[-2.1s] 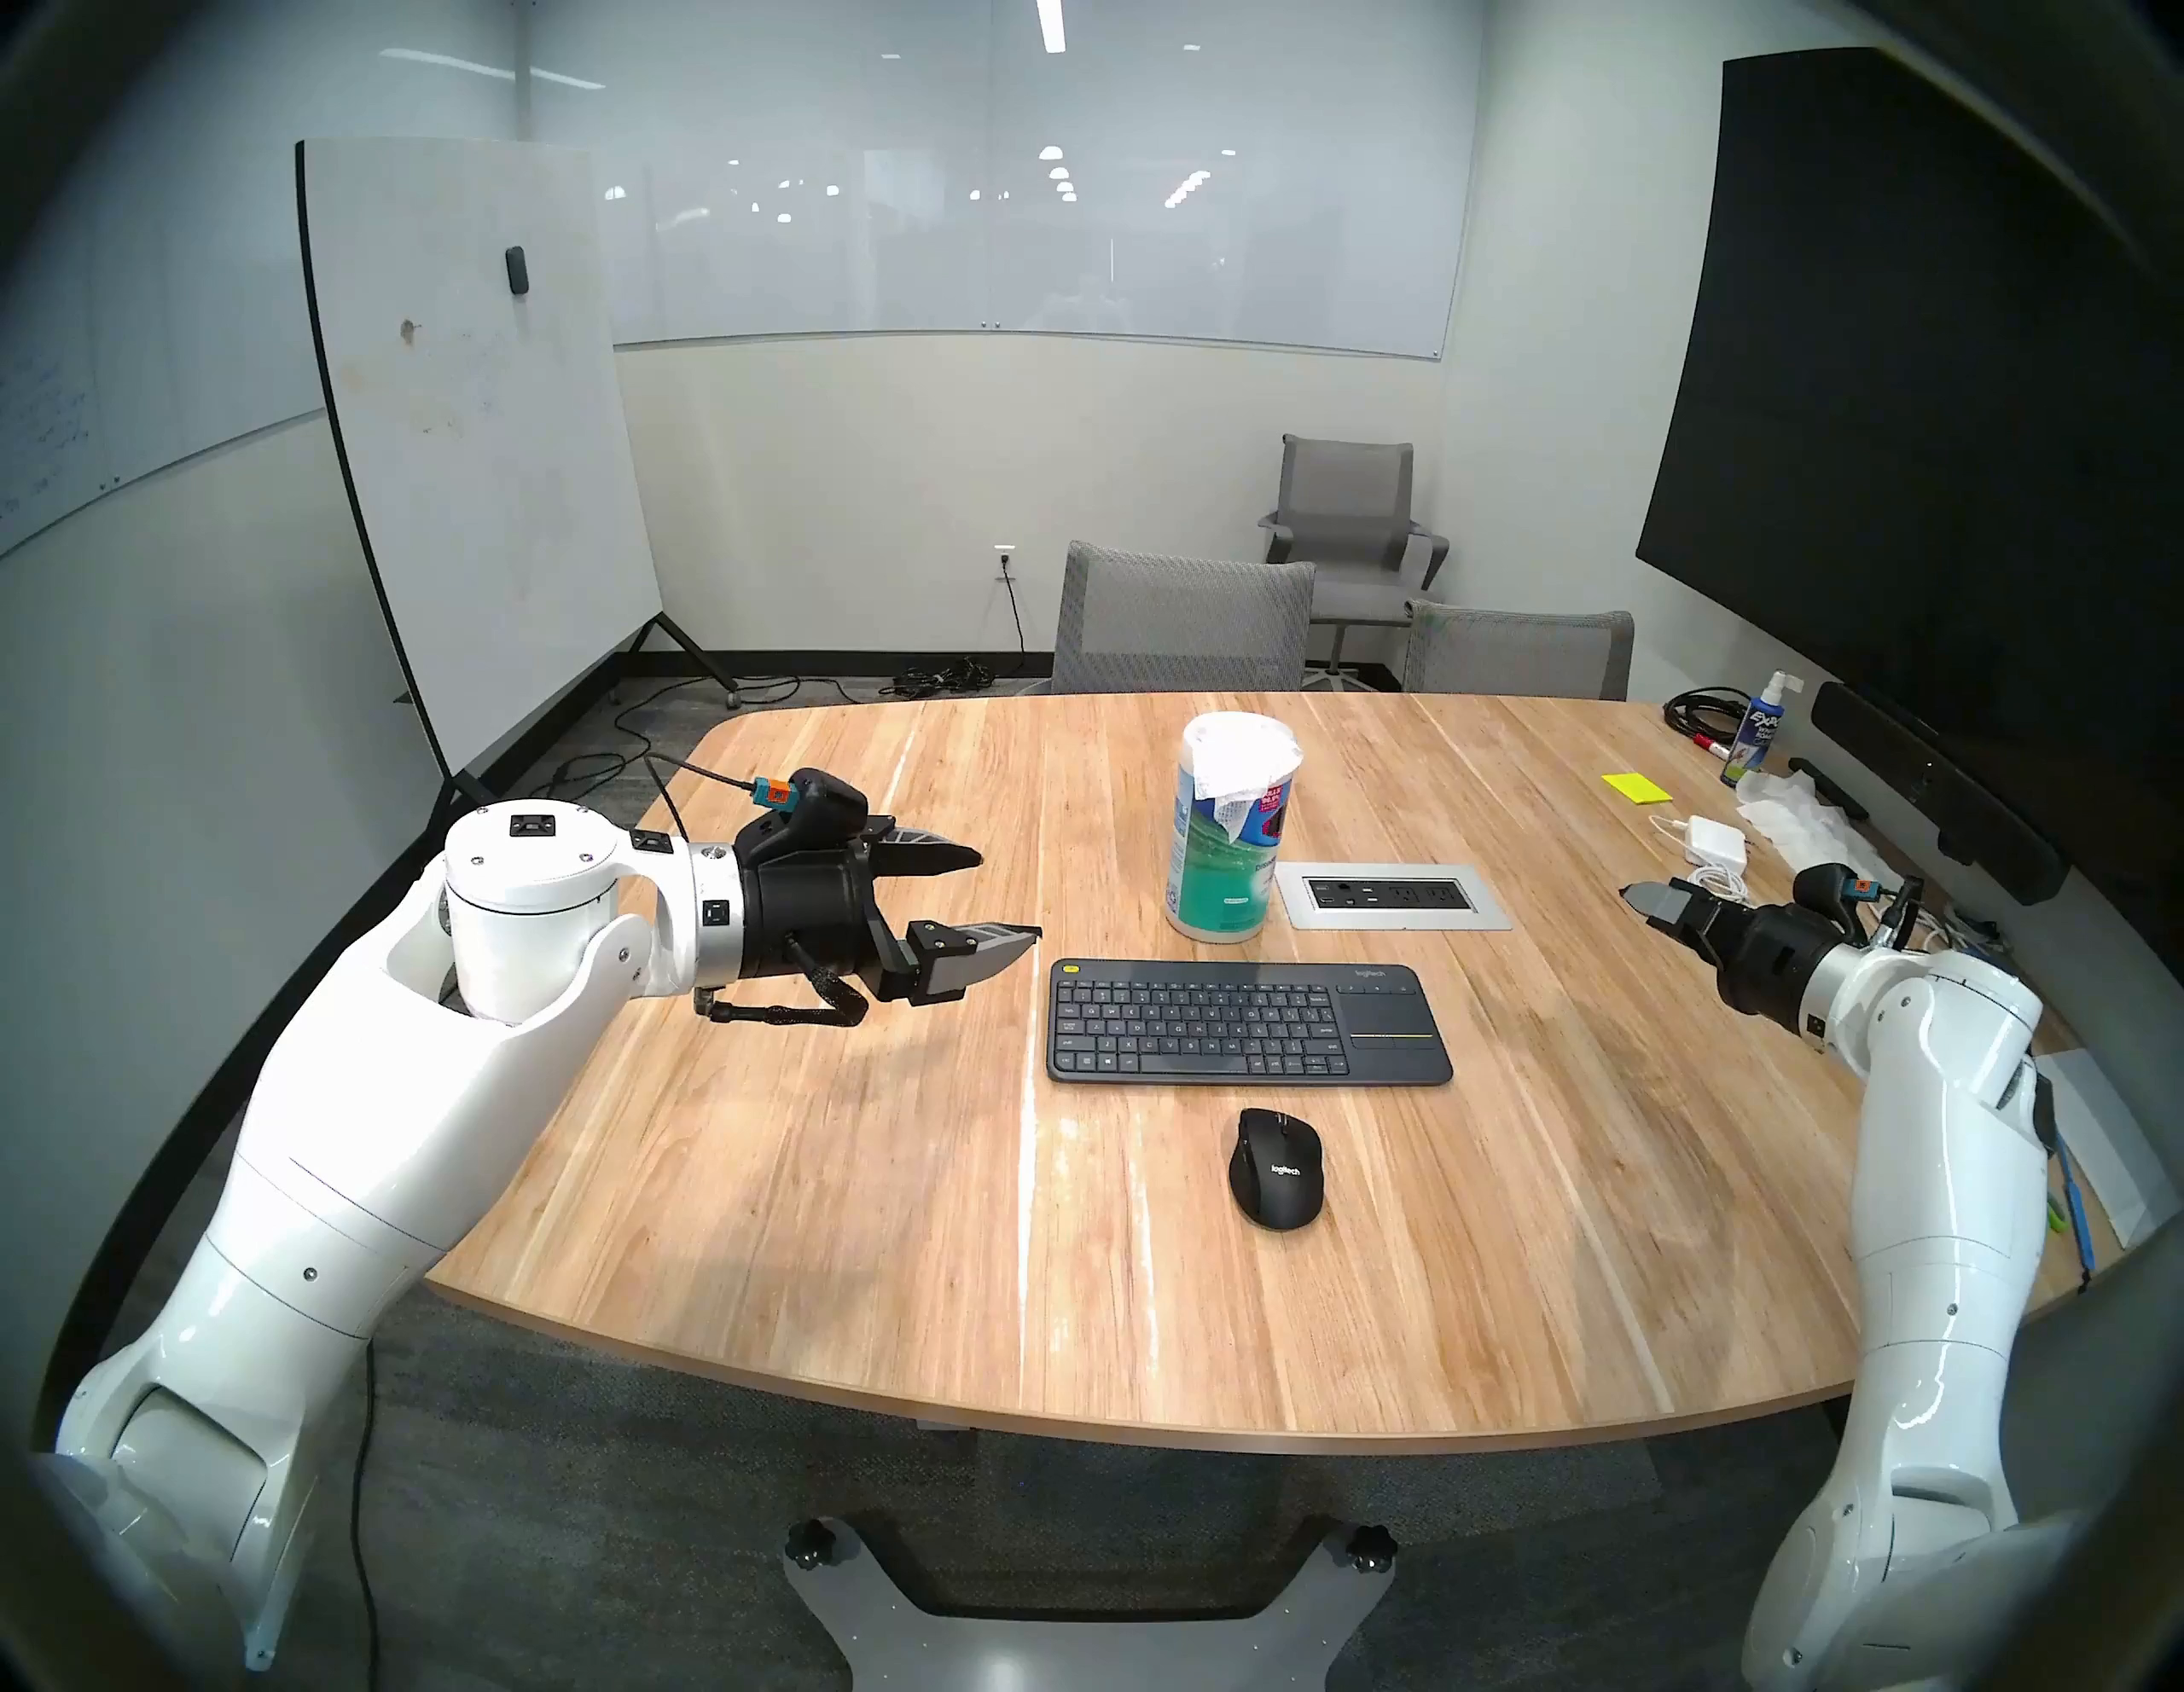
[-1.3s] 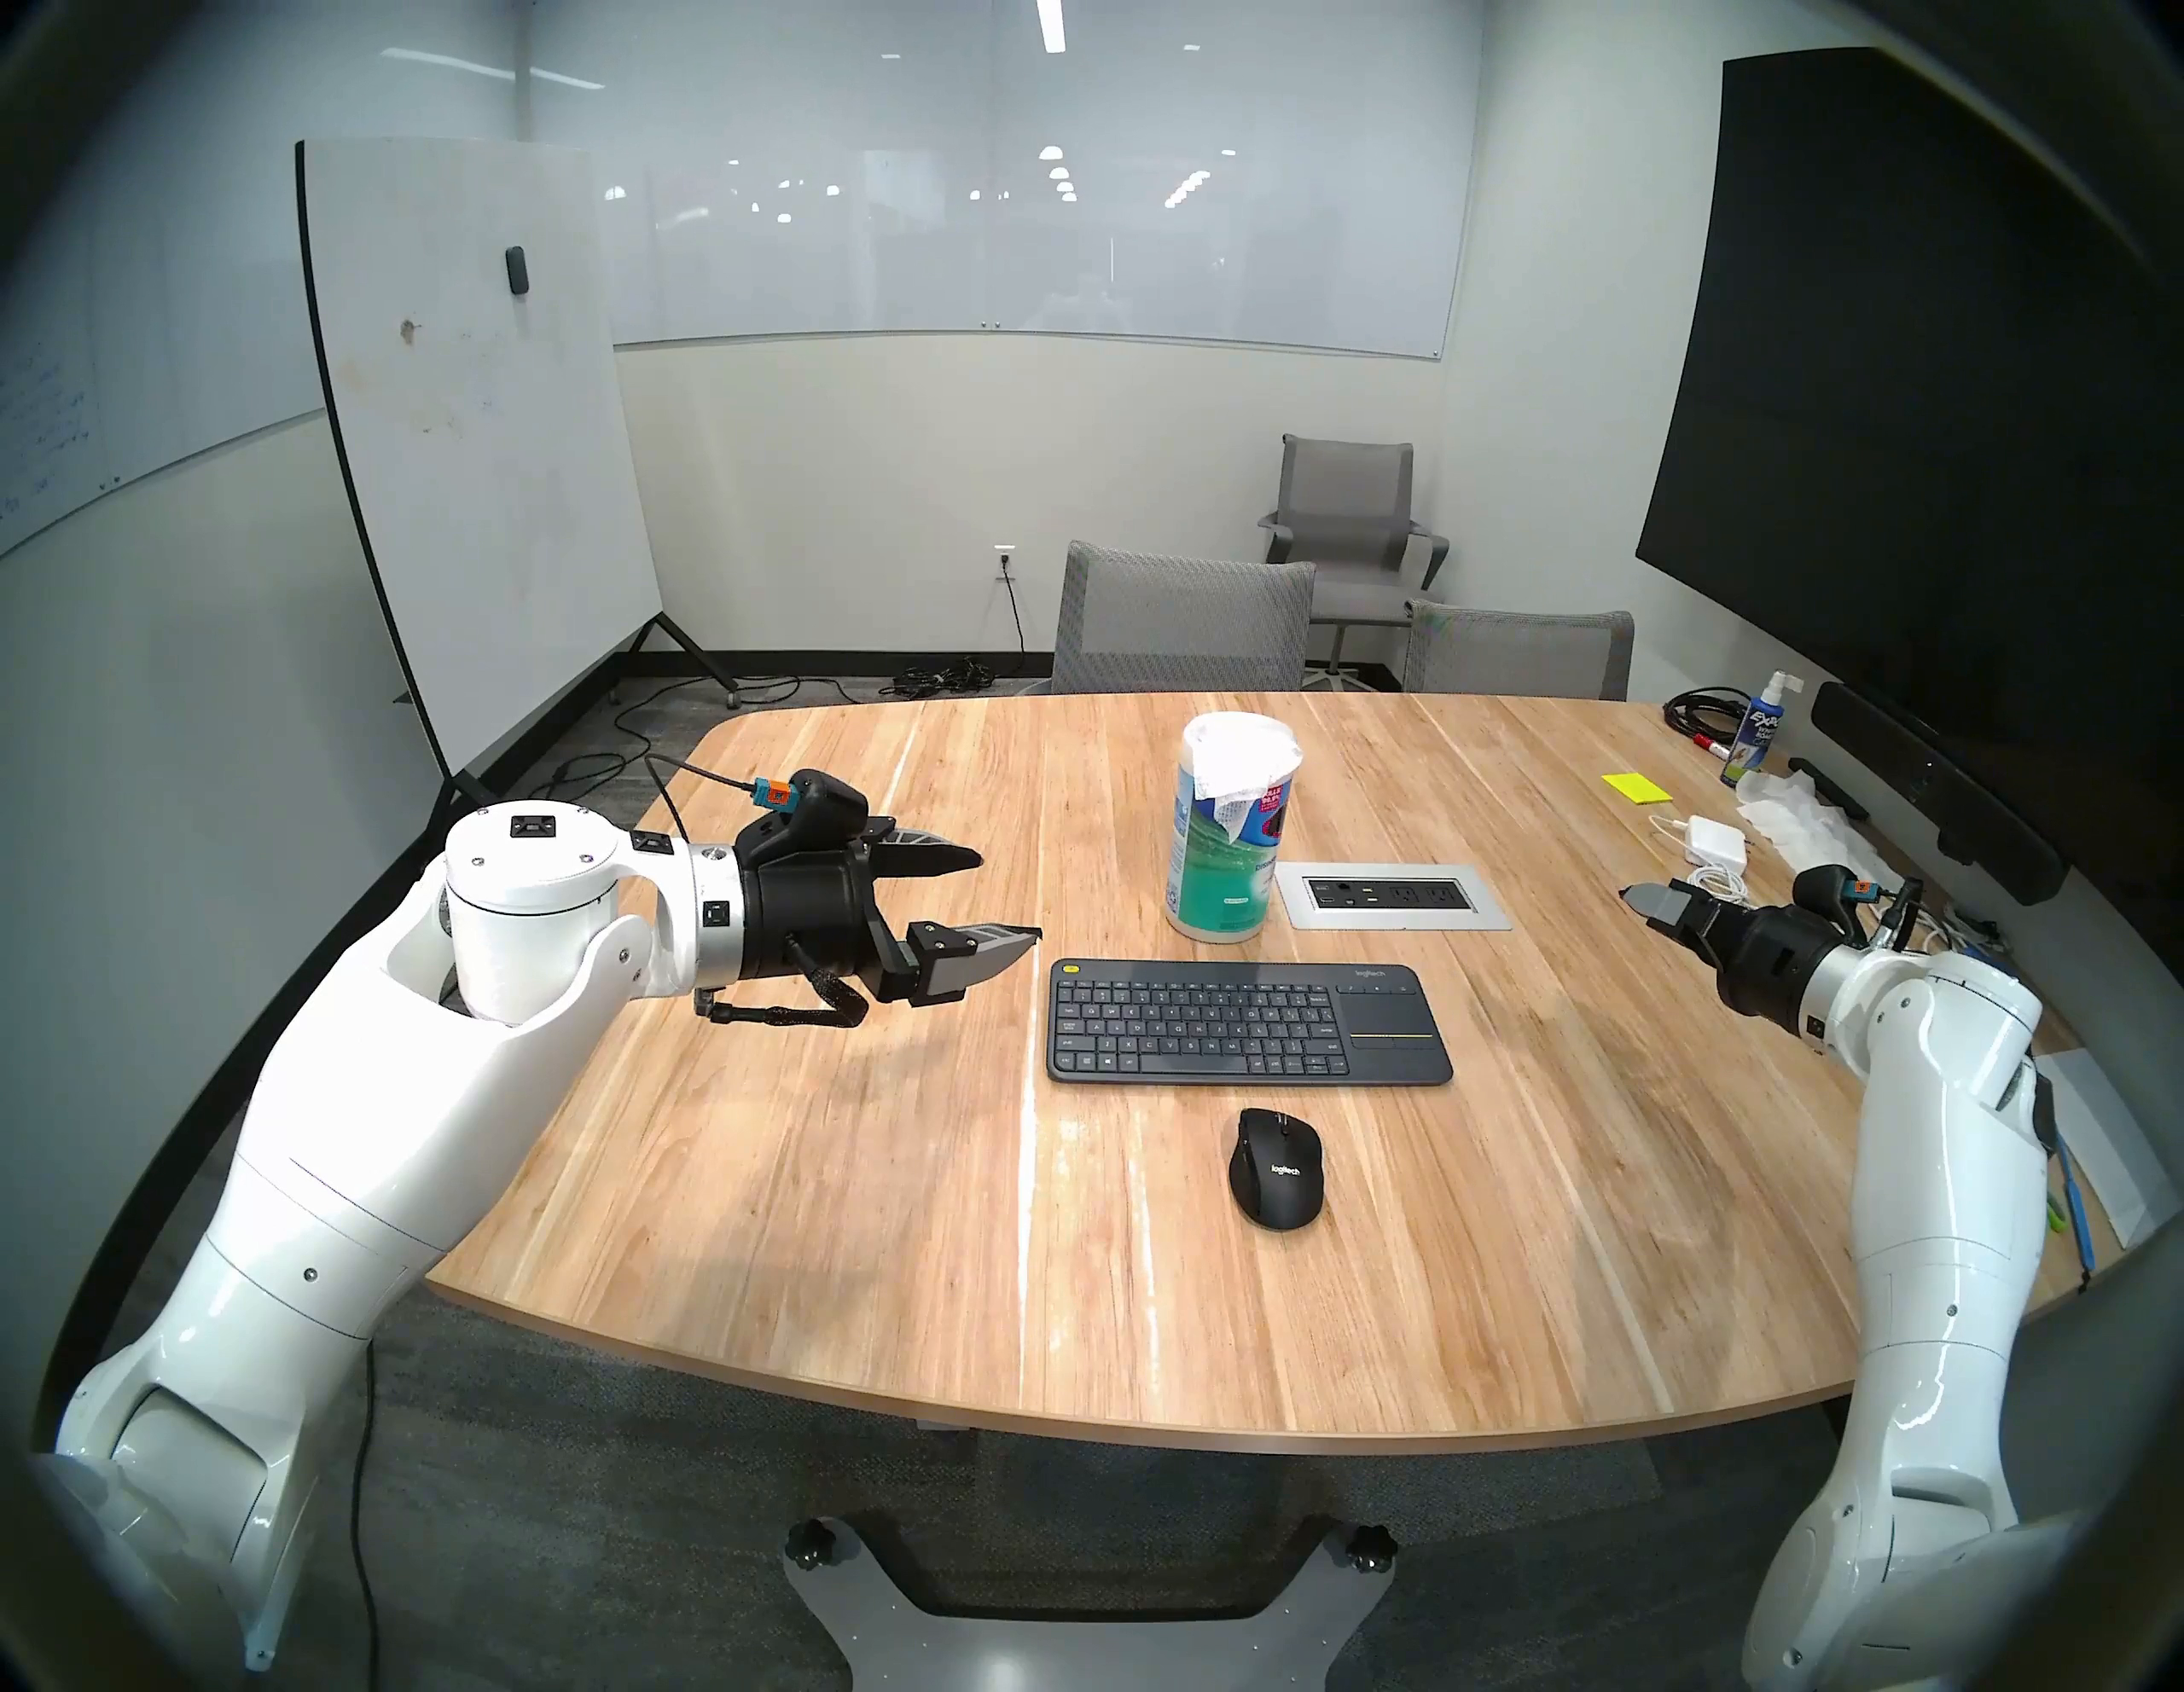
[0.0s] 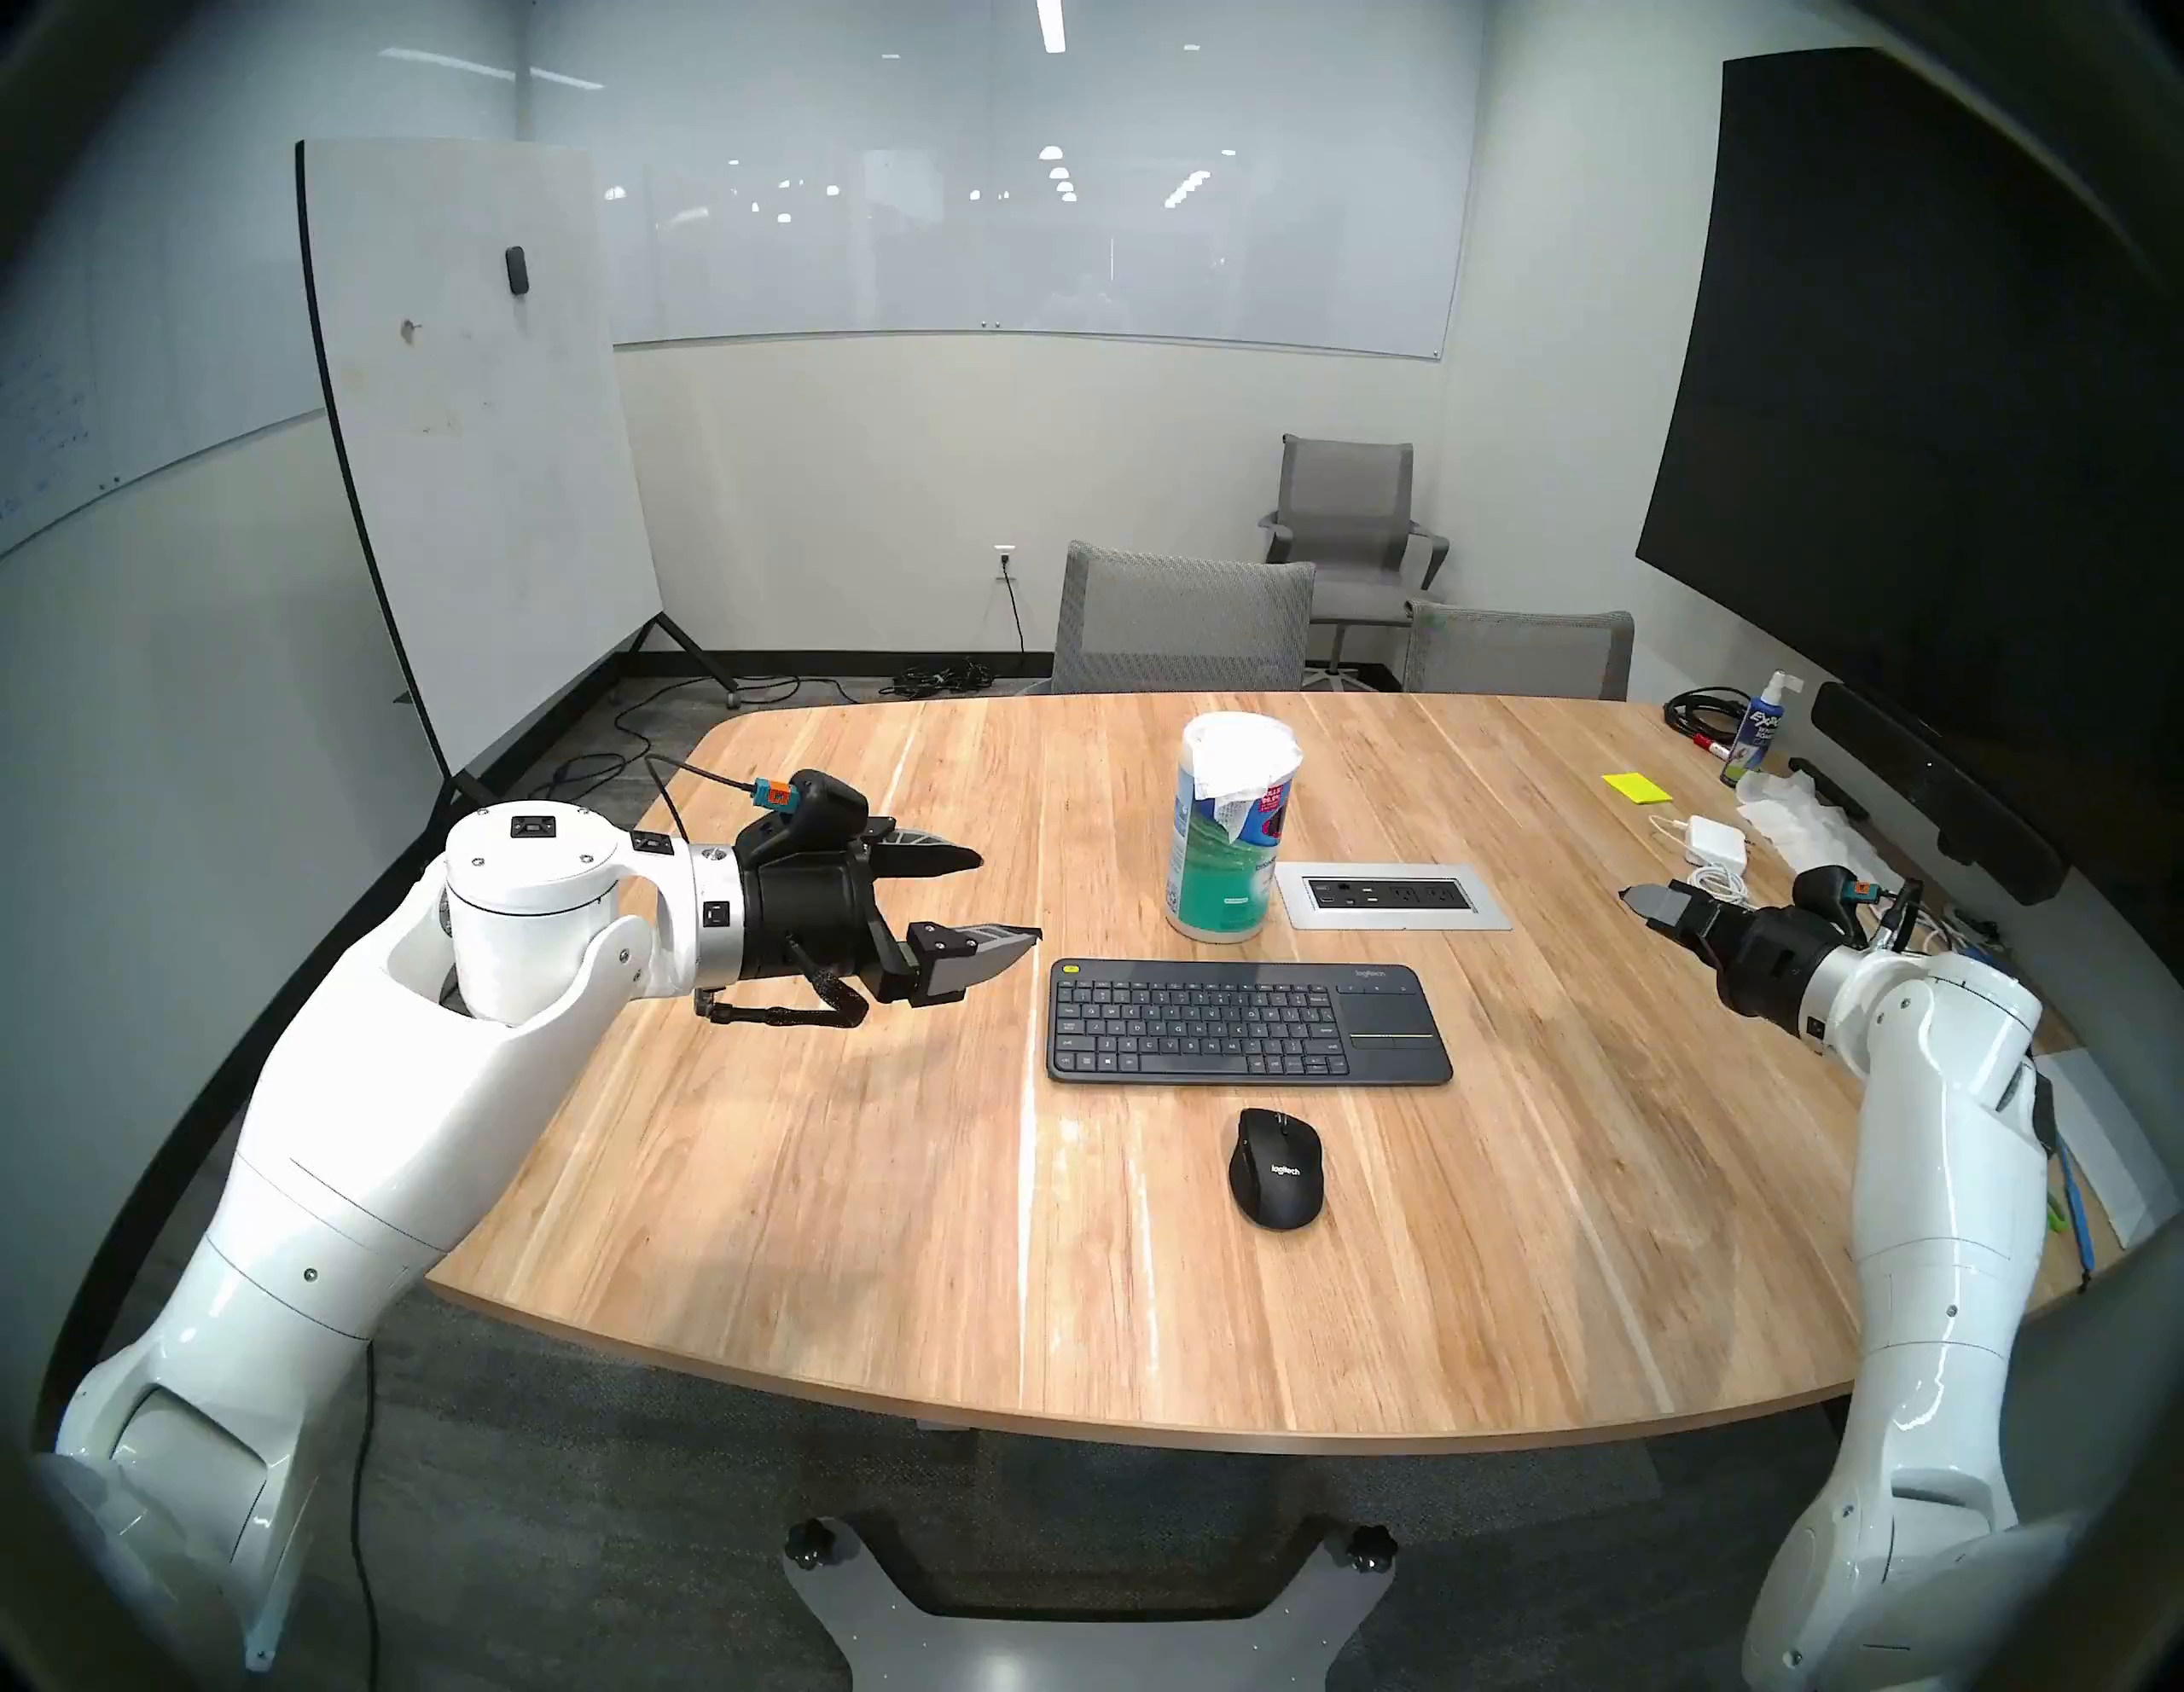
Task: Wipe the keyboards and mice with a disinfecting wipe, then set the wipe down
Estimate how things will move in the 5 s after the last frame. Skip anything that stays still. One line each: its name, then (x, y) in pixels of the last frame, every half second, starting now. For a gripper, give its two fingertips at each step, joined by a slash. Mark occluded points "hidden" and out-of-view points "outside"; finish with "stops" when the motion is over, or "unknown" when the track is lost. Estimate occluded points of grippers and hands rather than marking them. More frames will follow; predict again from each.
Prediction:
right gripper: (1617, 890)/(1624, 887) (1594, 897)/(1600, 894) (1573, 905)/(1580, 902) (1555, 911)/(1562, 907) (1527, 909)/(1534, 906) (1491, 902)/(1498, 899) (1472, 892)/(1479, 888) (1457, 882)/(1463, 879) (1453, 874)/(1460, 871) (1450, 866)/(1457, 863) (1426, 863)/(1484, 836)

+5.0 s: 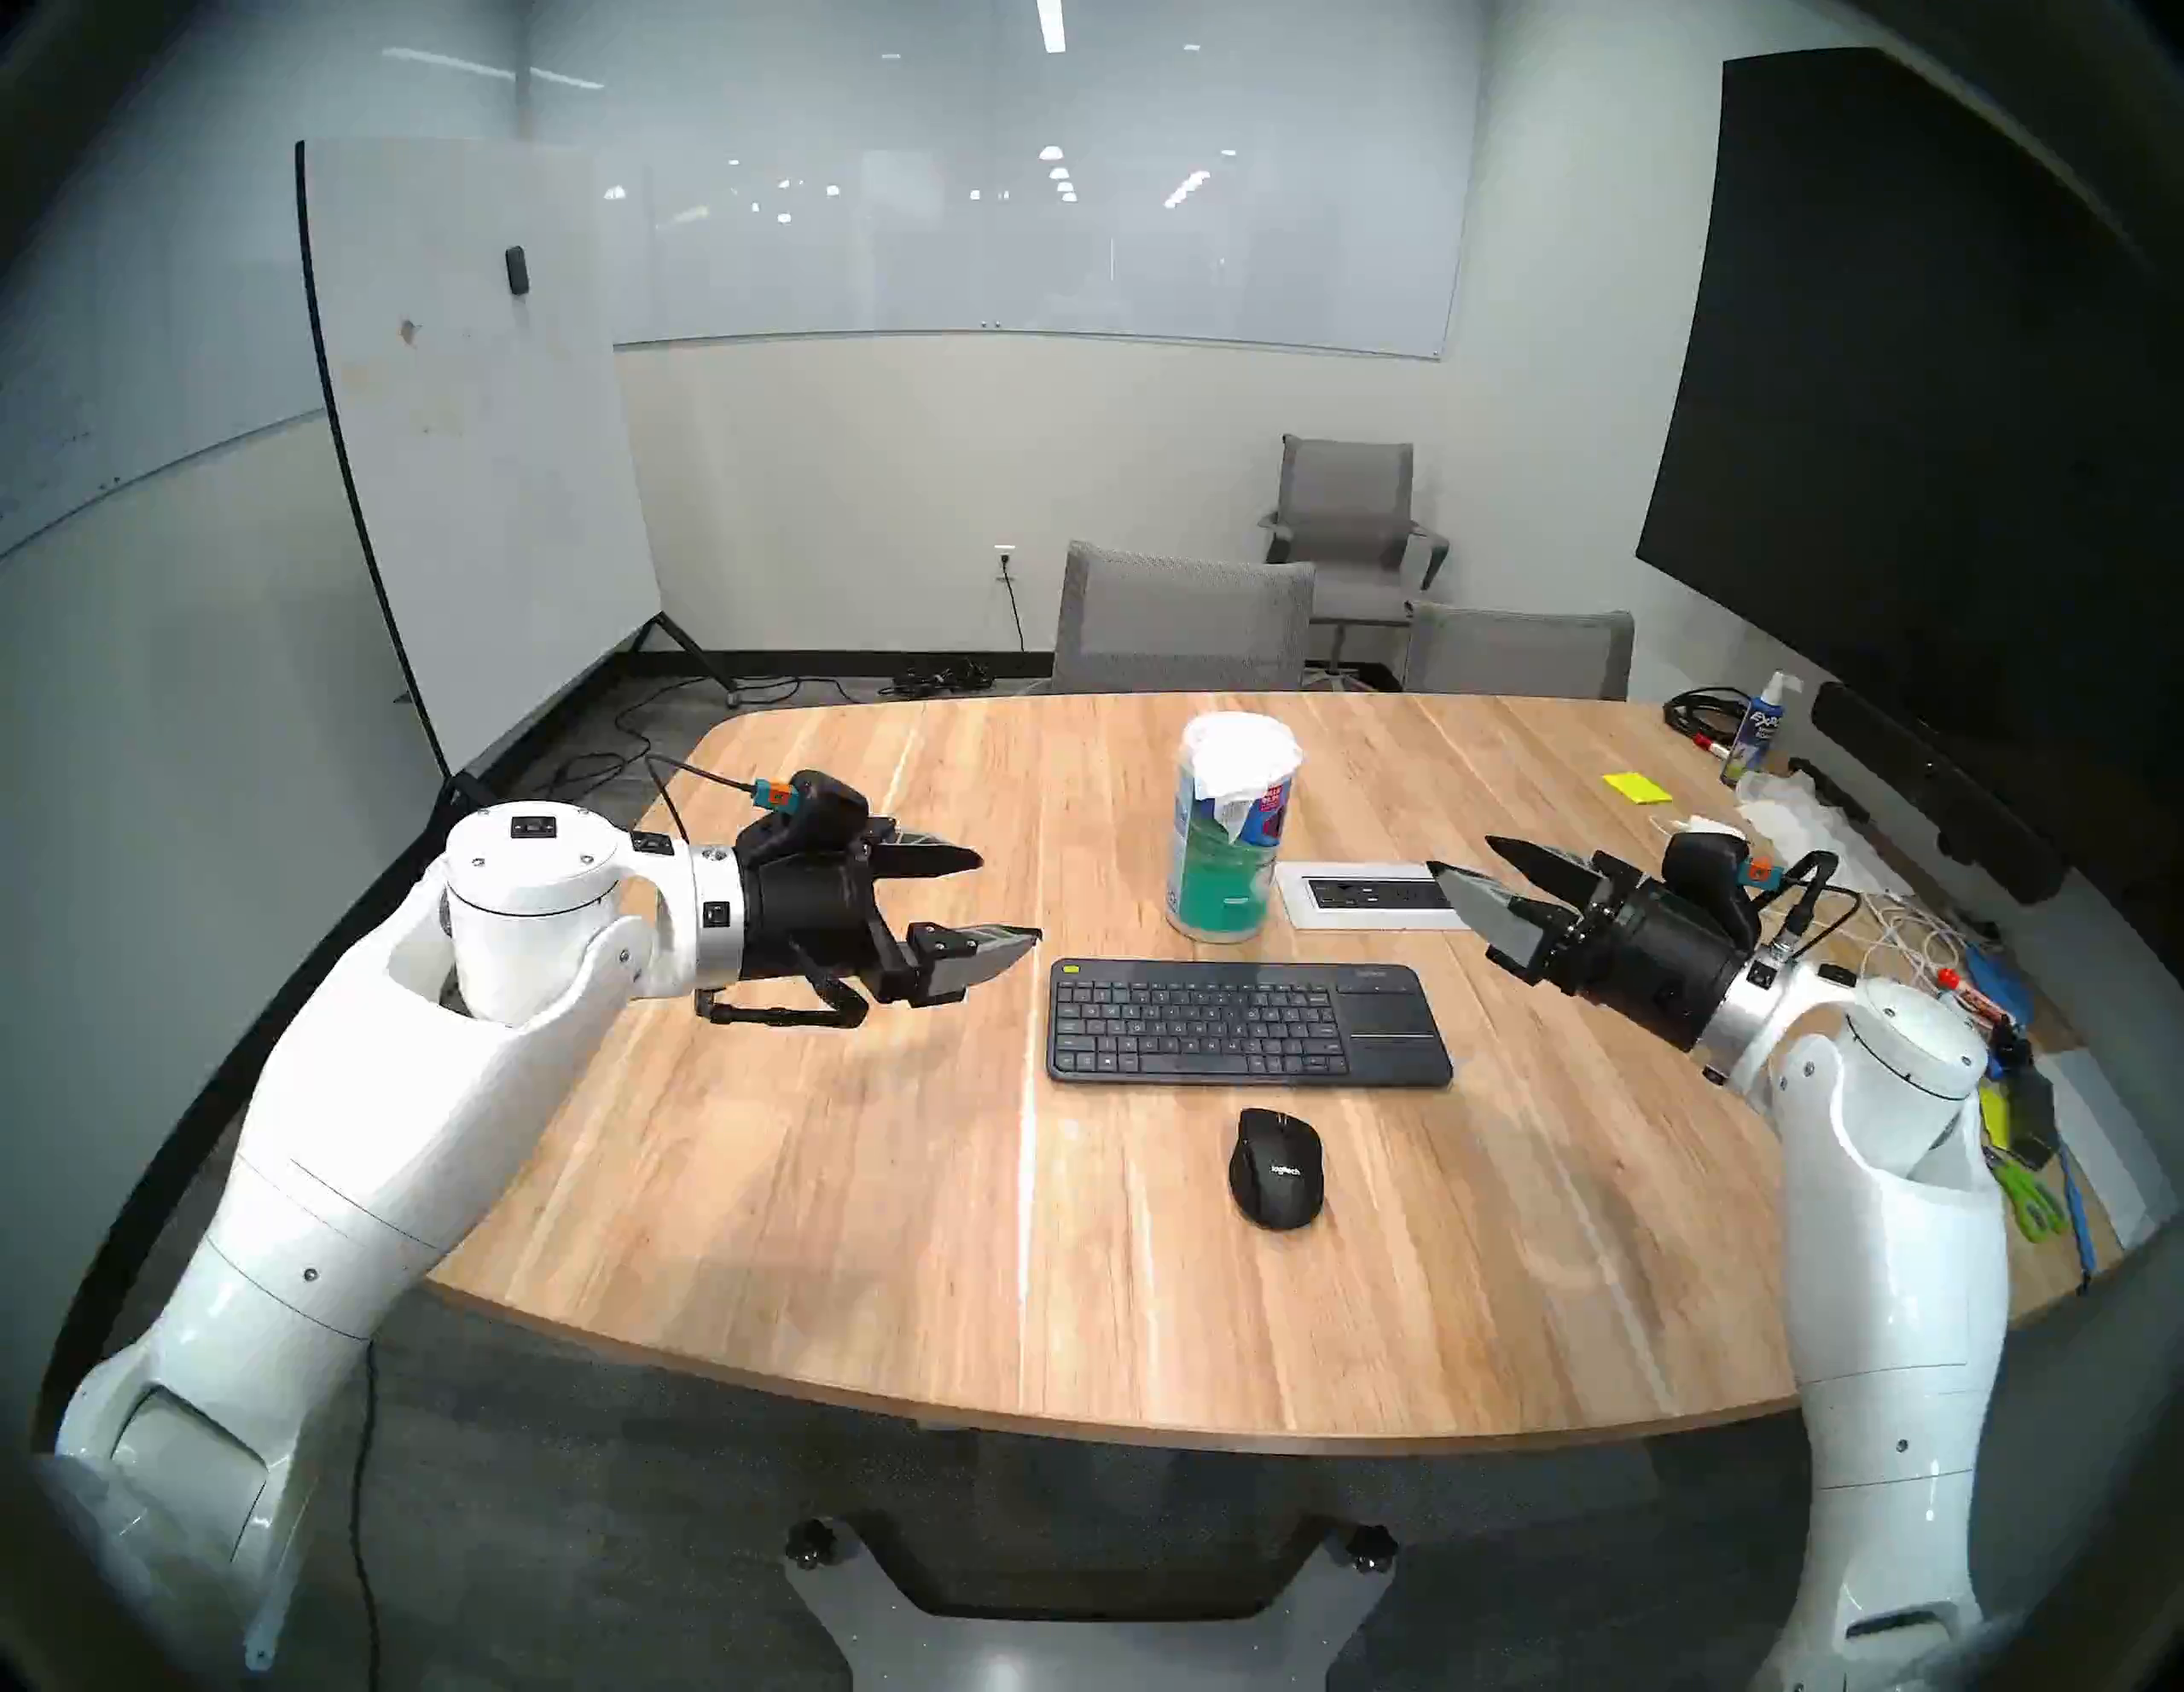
right gripper: (1426, 863)/(1484, 836) (1382, 889)/(1446, 840) (1335, 906)/(1404, 845) (1285, 911)/(1356, 850) (1246, 907)/(1321, 847) (1226, 878)/(1305, 823) (1217, 849)/(1295, 797) (1212, 846)/(1291, 795) (1225, 837)/(1269, 804) (1217, 839)/(1268, 803) (1199, 847)/(1272, 799)

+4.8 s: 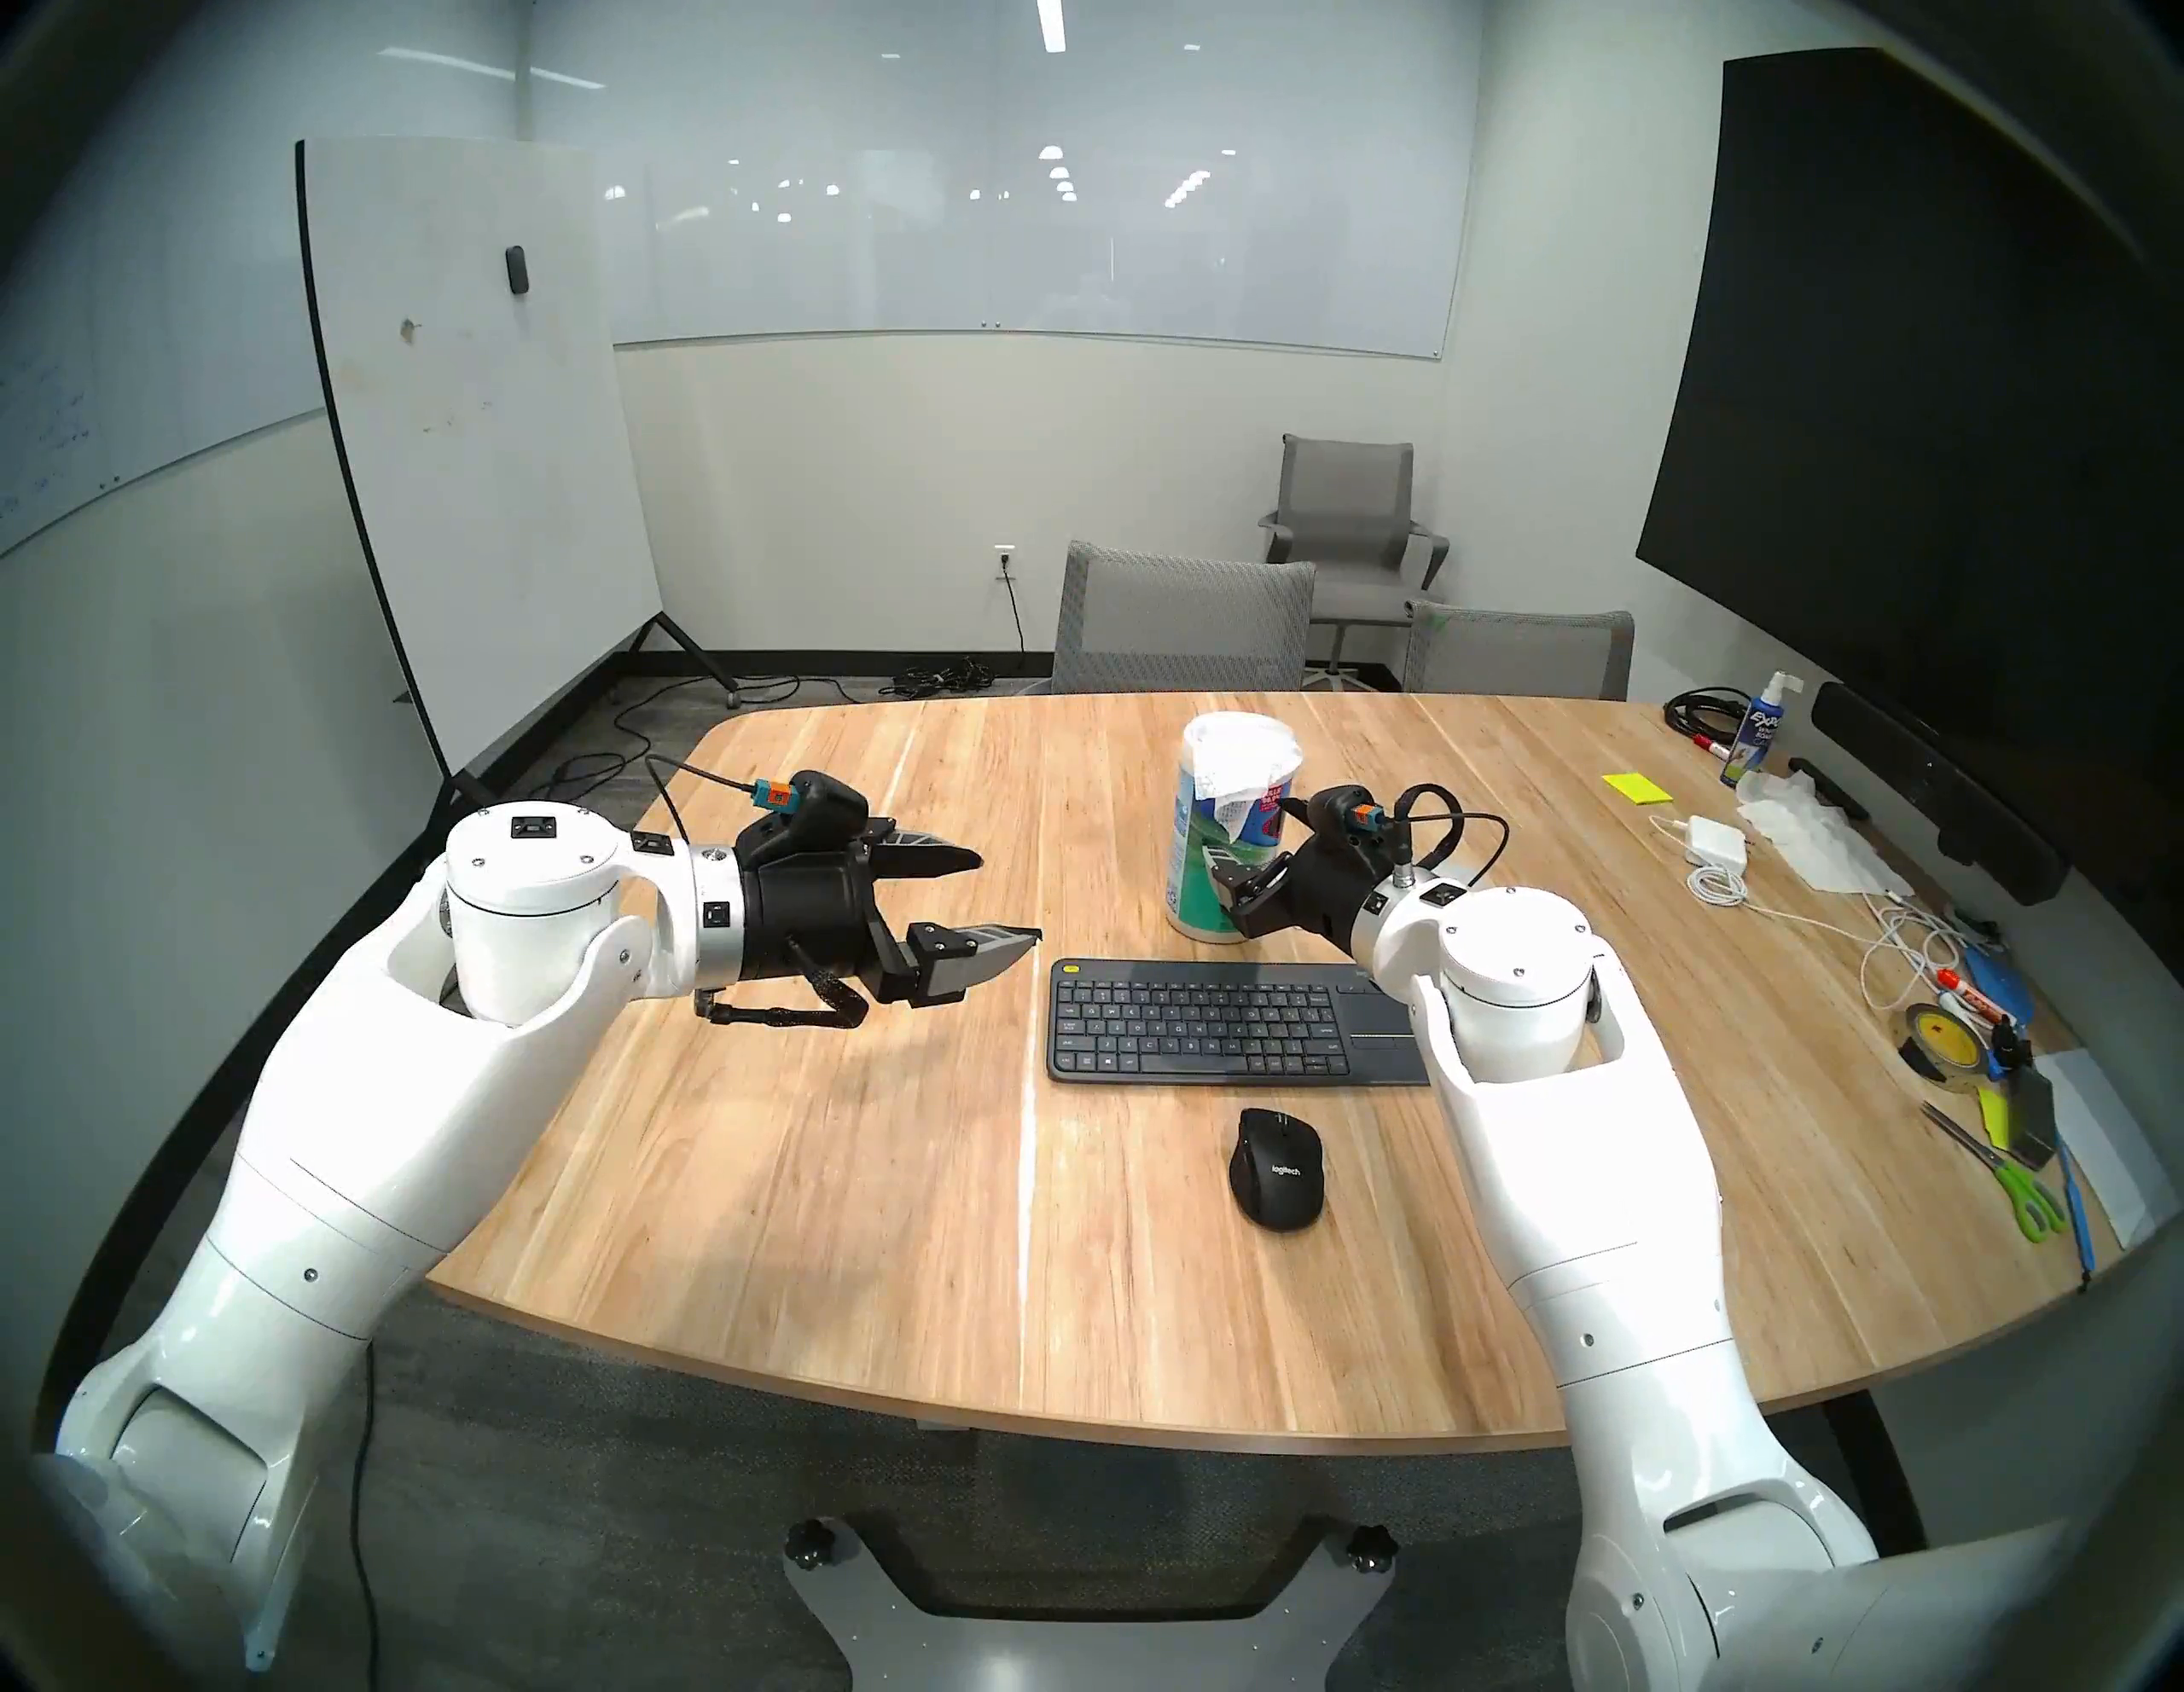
right gripper: (1201, 846)/(1276, 798) (1195, 848)/(1265, 800) (1191, 846)/(1252, 802) (1200, 836)/(1239, 806) (1216, 822)/(1229, 812) (1239, 824)/(1251, 815) (1262, 825)/(1272, 818) (1277, 836)/(1287, 830) (1217, 869)/(1282, 819) (1173, 855)/(1252, 795) (1172, 839)/(1250, 781)

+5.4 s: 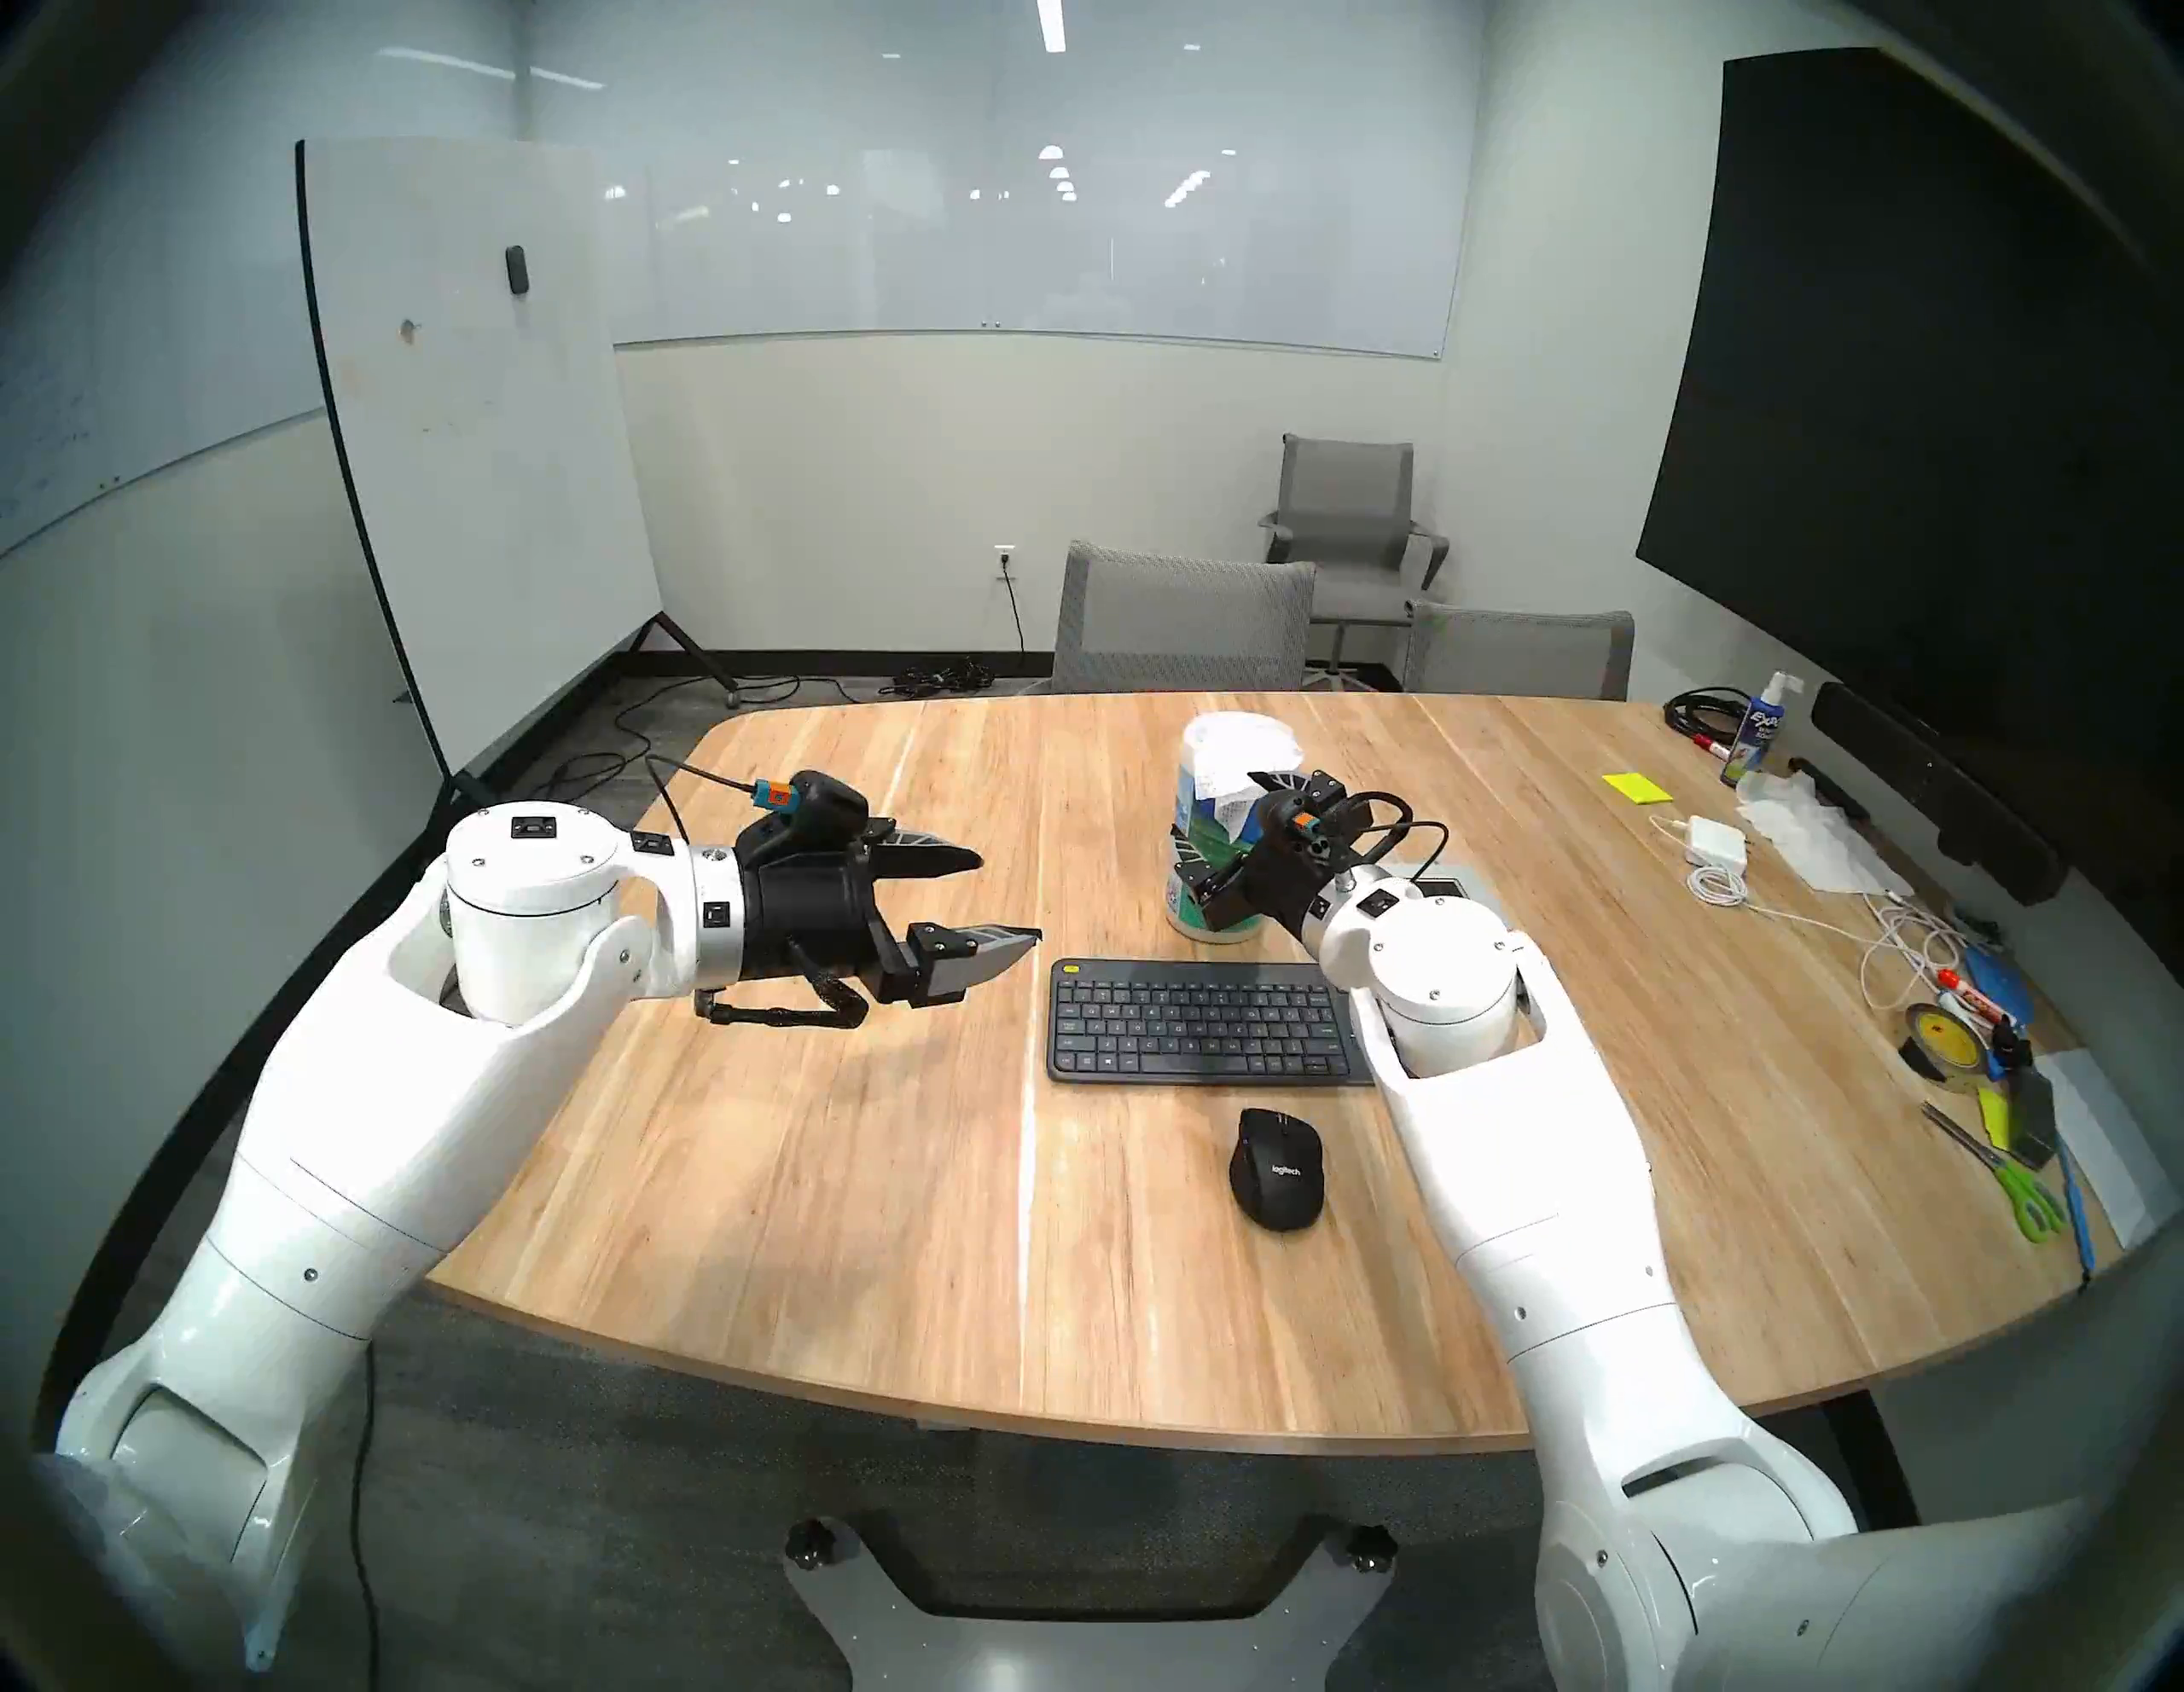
right gripper: (1170, 826)/(1249, 771) (1190, 817)/(1266, 765) (1211, 804)/(1250, 778) (1247, 795)/(1269, 780) (1287, 786)/(1299, 779) (1321, 783)/(1328, 779) (1348, 789)/(1354, 783) (1287, 826)/(1365, 781) (1242, 832)/(1317, 802) (1235, 819)/(1300, 808) (1230, 807)/(1289, 797)

